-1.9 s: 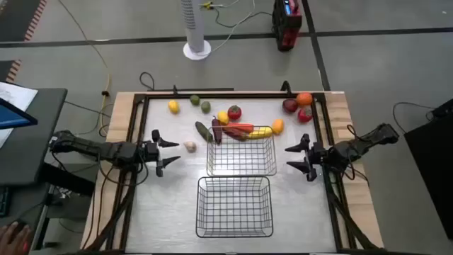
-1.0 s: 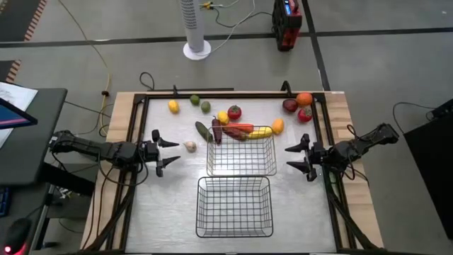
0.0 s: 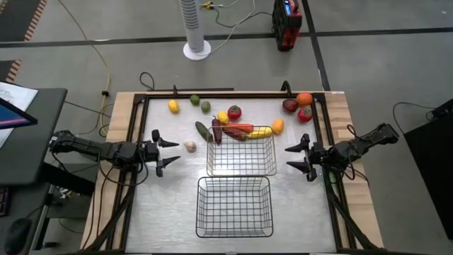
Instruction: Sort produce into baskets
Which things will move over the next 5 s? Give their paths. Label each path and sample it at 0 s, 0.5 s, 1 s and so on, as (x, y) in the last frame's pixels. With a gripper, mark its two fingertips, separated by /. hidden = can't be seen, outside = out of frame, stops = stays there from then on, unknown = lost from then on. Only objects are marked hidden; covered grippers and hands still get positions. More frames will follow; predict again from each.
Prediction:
robot's left gripper: (179, 146)/(181, 157) (179, 146)/(181, 157) (179, 146)/(181, 157) (179, 145)/(181, 156) (177, 138)/(179, 147) (176, 136)/(178, 144) (178, 136)/(181, 144) (182, 145)/(185, 154) (189, 133)/(193, 142) (191, 135)/(195, 144) (191, 137)/(194, 146)
robot's right gripper: (286, 163)/(285, 150) (286, 163)/(285, 150) (286, 163)/(285, 150) (286, 163)/(285, 150) (286, 163)/(285, 150) (288, 158)/(286, 146) (291, 143)/(290, 133) (279, 146)/(281, 135) (271, 143)/(273, 129) (272, 138)/(273, 123) (258, 139)/(260, 125)

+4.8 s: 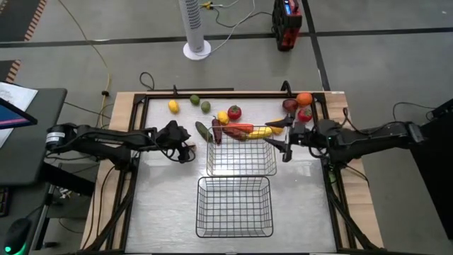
garlic bulb: (190, 147) (190, 147) (190, 147) (190, 147) (190, 147) (190, 147) hidden hidden hidden hidden (194, 127)
robot's left gripper: (191, 136)/(195, 145) (190, 136)/(193, 147) (191, 141)/(192, 154) (190, 140)/(192, 152) (191, 138)/(194, 151) (194, 130)/(198, 142) (200, 127)/(203, 137) (198, 134)/(201, 144) (195, 139)/(197, 149) (192, 139)/(194, 147) (196, 131)/(198, 138)
robot's right gripper: (262, 139)/(265, 124) (258, 140)/(259, 125) (258, 141)/(259, 126) (258, 142)/(259, 127) (259, 143)/(259, 128) (259, 141)/(259, 126) (259, 143)/(259, 128) stops

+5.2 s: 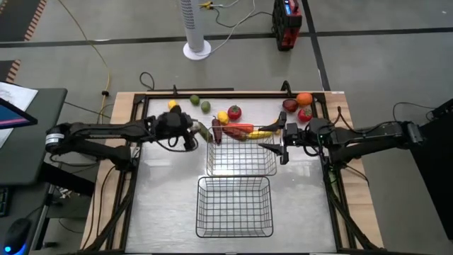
garlic bulb: (194, 127) (207, 139) (220, 152) (227, 160) (227, 161) (227, 161) (227, 161) (227, 161) (227, 161) (227, 161) (232, 160)
green cucumber: (204, 132) hidden hidden (204, 132) (204, 132) (204, 132) (204, 132) (207, 135) (215, 143) (222, 151) (225, 153)
robot's left gripper: (198, 121)/(202, 128) (229, 137)/(230, 145) (230, 133)/(232, 147) (201, 113)/(206, 124) (194, 116)/(198, 126) (202, 122)/(202, 133) (202, 127)/(201, 138) (198, 131)/(198, 138) (201, 115)/(202, 123) (226, 142)/(226, 152) (220, 116)/(223, 130)

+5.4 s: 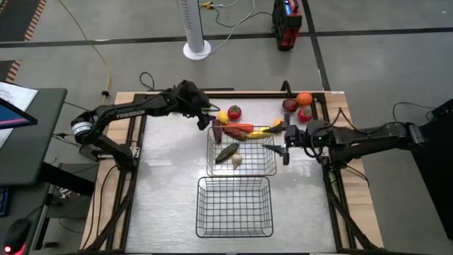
orange-yellow mango: (277, 126) (277, 126) (277, 126) (279, 127) (280, 130) (282, 132) (282, 134) (281, 136) (275, 133) (269, 127) (258, 152)
robot's left gripper: (212, 107)/(216, 118) (202, 106)/(208, 118) (205, 113)/(210, 125) (205, 113)/(210, 125) (204, 114)/(209, 126) (204, 114)/(209, 126) (204, 114)/(209, 126) (205, 114)/(210, 127) (208, 120)/(211, 132) (208, 124)/(210, 136) (207, 123)/(210, 136)
robot's right gripper: (263, 144)/(264, 130) (280, 123)/(289, 115) (277, 125)/(286, 117) (273, 128)/(281, 122) (276, 130)/(285, 124) (282, 134)/(287, 130) (280, 141)/(288, 133) (281, 145)/(290, 135) (277, 140)/(284, 132) (273, 127)/(281, 118) (256, 165)/(256, 153)

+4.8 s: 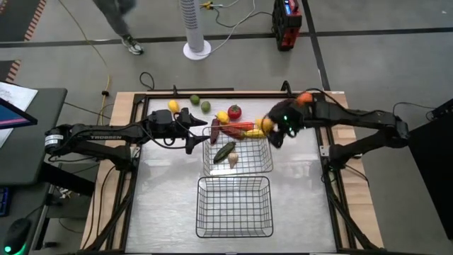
orange-yellow mango: (265, 124) (248, 195) (251, 205) (252, 206) (254, 208) stops
robot's left gripper: (208, 124)/(210, 136) (207, 124)/(210, 136) (208, 123)/(210, 136) (207, 123)/(210, 135) (207, 122)/(210, 134) (204, 118)/(208, 130) (197, 96)/(203, 105) (179, 96)/(187, 101) (166, 98)/(179, 101) (164, 102)/(177, 102) (164, 106)/(177, 105)
robot's right gripper: (265, 136)/(270, 126) (255, 202)/(252, 188) (253, 200)/(252, 183) (272, 165)/(276, 147) (280, 147)/(287, 134) (274, 132)/(282, 121) (271, 129)/(277, 115) (266, 131)/(272, 118) (265, 131)/(271, 117) (264, 135)/(269, 120) (264, 134)/(268, 120)

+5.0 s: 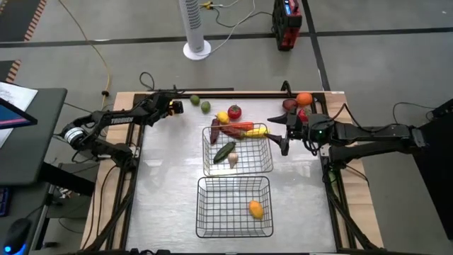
yellow lemon: (173, 106) hidden hidden hidden (201, 119) (205, 141) (209, 169) (214, 196) (210, 198) stops
robot's left gripper: (164, 106)/(177, 105) (166, 106)/(179, 105) (167, 106)/(178, 106) (170, 108)/(177, 108) (194, 106)/(198, 111) (205, 175)/(202, 184) (210, 181)/(206, 194) (197, 123)/(203, 134) (187, 101)/(193, 108) (192, 93)/(200, 98) (191, 95)/(201, 102)

